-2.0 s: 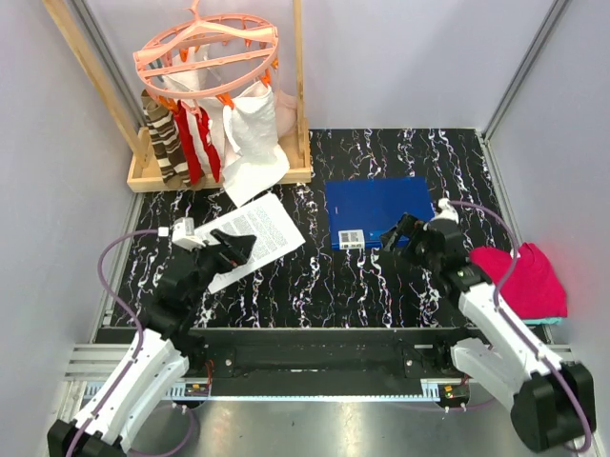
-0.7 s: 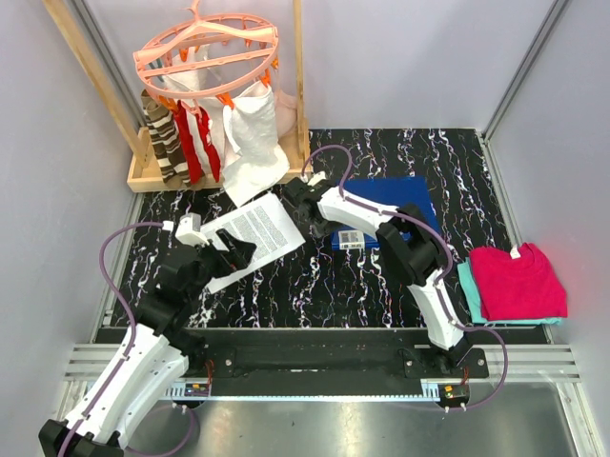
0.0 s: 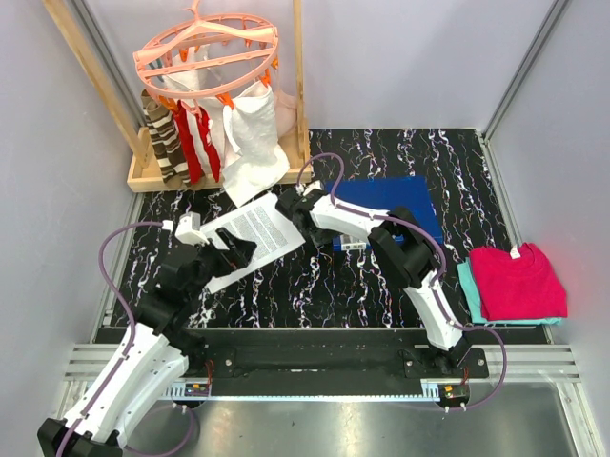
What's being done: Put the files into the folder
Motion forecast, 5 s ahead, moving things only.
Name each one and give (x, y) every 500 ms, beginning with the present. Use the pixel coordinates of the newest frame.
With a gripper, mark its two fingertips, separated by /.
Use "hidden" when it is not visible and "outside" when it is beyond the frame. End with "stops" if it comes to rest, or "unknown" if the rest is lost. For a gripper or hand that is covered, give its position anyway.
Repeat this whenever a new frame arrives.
blue folder: (385, 212) (396, 209) (400, 202) (402, 202) (403, 201) (405, 203) (407, 208) (399, 217) (396, 239) (398, 249) (392, 247)
robot's left gripper: (229, 251)/(254, 243) (241, 252)/(264, 242) (278, 247)/(297, 235) (313, 210)/(322, 195) (327, 189)/(334, 175) (349, 195)/(357, 182) (359, 191)/(359, 191) (346, 194)/(346, 194) (358, 225)/(358, 225) (365, 244)/(365, 244) (366, 248)/(366, 248)
robot's right gripper: (332, 238)/(353, 229) (354, 236)/(354, 236) (359, 220)/(359, 220) (362, 224)/(362, 224) (368, 225)/(368, 225) (370, 228)/(370, 228) (377, 237)/(377, 237) (363, 227)/(398, 234) (387, 170)/(419, 189) (397, 201)/(425, 215) (409, 210)/(410, 211)

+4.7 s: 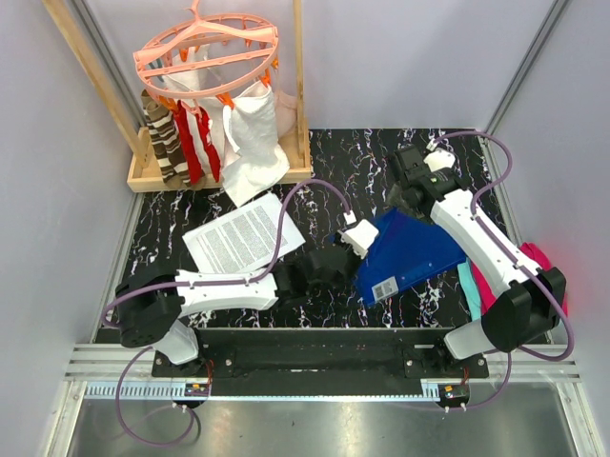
blue folder: (400, 251) (386, 243) (373, 240) (363, 242) (357, 233) (354, 234) (357, 234) (361, 234) (354, 239) (354, 240) (362, 236)
printed paper sheets: (245, 242) (245, 242) (237, 244) (218, 248) stops
robot's left gripper: (365, 246)/(365, 246) (357, 244)/(371, 255) (318, 209)/(347, 226) (312, 226)/(341, 235) (270, 253)/(299, 253) (291, 250)/(291, 250) (297, 245)/(297, 245) (306, 239)/(306, 239) (275, 260)/(281, 257) (261, 252)/(285, 247) (280, 215)/(303, 212)
robot's right gripper: (399, 203)/(422, 215) (408, 209)/(408, 209) (385, 195)/(385, 195) (399, 195)/(399, 195) (417, 203)/(417, 203) (417, 209)/(420, 211) (410, 201)/(439, 216) (374, 203)/(393, 212) (376, 227)/(379, 230) (375, 226)/(378, 230) (358, 220)/(365, 228)

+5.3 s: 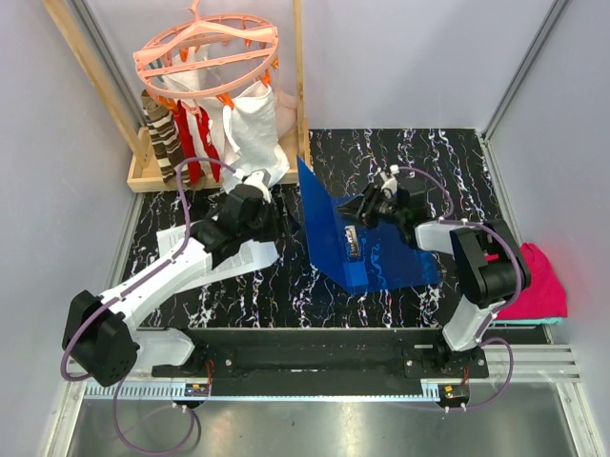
blue folder: (363, 236) (352, 234) (350, 236) (347, 241) (348, 245) (348, 247) (350, 244) (350, 241) stops
robot's left gripper: (280, 229)/(299, 226) (260, 223)/(284, 222) (279, 186)/(300, 184) (317, 221)/(326, 221) (304, 265)/(313, 262) (308, 257)/(316, 254) (319, 252)/(330, 248) (341, 229)/(353, 226) (344, 232)/(350, 231) stops
robot's right gripper: (336, 210)/(342, 217) (325, 231)/(326, 235) (325, 232)/(328, 235) (328, 230)/(331, 233) (339, 224)/(346, 230) (375, 226)/(384, 238) (375, 212)/(386, 223) (371, 228)/(383, 239) (361, 249)/(364, 253) (358, 248)/(361, 252) (355, 252)/(359, 257)

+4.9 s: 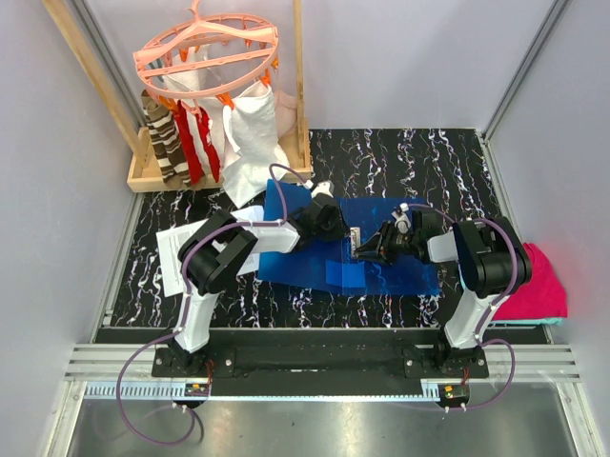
robot's left gripper: (344, 231)/(349, 230) (343, 231)/(350, 230) (343, 231)/(351, 230) (343, 232)/(350, 230) (342, 234)/(350, 233) (344, 256)/(346, 255) (330, 251)/(331, 251) (345, 259)/(348, 259) (332, 249)/(334, 249) (341, 254)/(346, 254) (341, 254)/(348, 253)
robot's right gripper: (355, 252)/(359, 257) (354, 253)/(357, 257) (351, 253)/(353, 257) (350, 253)/(351, 255) (351, 254)/(351, 254) (353, 254)/(353, 254) (354, 254)/(354, 254) (357, 248)/(357, 248) (357, 246)/(357, 246) (355, 244)/(355, 244) (350, 246)/(350, 246)

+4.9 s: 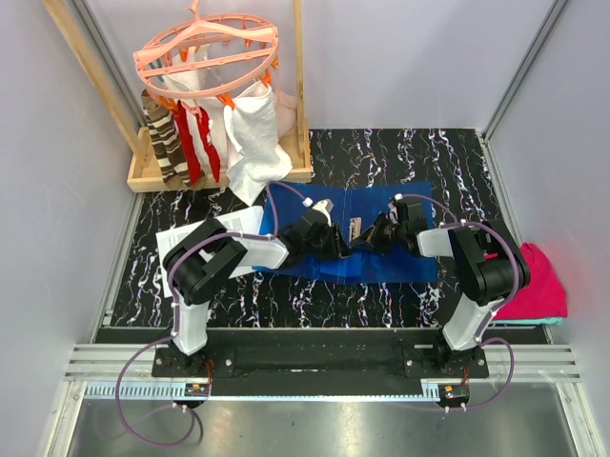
blue folder: (346, 233) (344, 234) (342, 234) (340, 234) (339, 235) (337, 234) (336, 233) (334, 233) stops
robot's left gripper: (344, 254)/(350, 253) (345, 254)/(348, 254) (346, 252)/(346, 252) (340, 253)/(341, 253) (344, 253)/(344, 253) (334, 250)/(334, 250) (315, 252)/(332, 251) (315, 252)/(328, 252) (324, 255)/(331, 255) stops
robot's right gripper: (351, 244)/(351, 244) (351, 247)/(351, 247) (350, 248)/(350, 248) (345, 247)/(345, 247) (346, 249)/(346, 249) (345, 248)/(345, 248) (342, 244)/(342, 244) (342, 246)/(345, 248) (344, 243)/(346, 246) (342, 243)/(344, 245) (337, 237)/(340, 240)

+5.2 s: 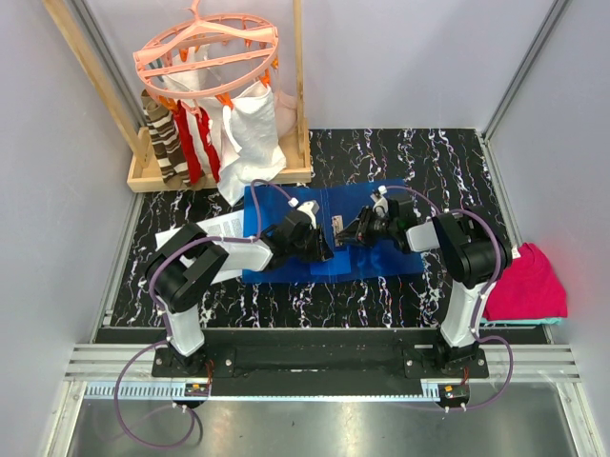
robot's left gripper: (327, 255)/(332, 255) (327, 255)/(332, 255) (327, 255)/(332, 255) (326, 256)/(331, 255) (324, 256)/(329, 256) (317, 236)/(323, 235) (309, 233)/(313, 232) (329, 246)/(334, 244) (323, 240)/(327, 239) (318, 242)/(324, 240) (309, 248)/(325, 248)
robot's right gripper: (337, 237)/(339, 240) (335, 238)/(340, 241) (338, 243)/(340, 245) (336, 242)/(338, 243) (335, 240)/(336, 240) (340, 240)/(340, 240) (340, 241)/(340, 241) (339, 239)/(339, 239) (341, 236)/(341, 236) (339, 231)/(340, 232) (326, 221)/(343, 233)

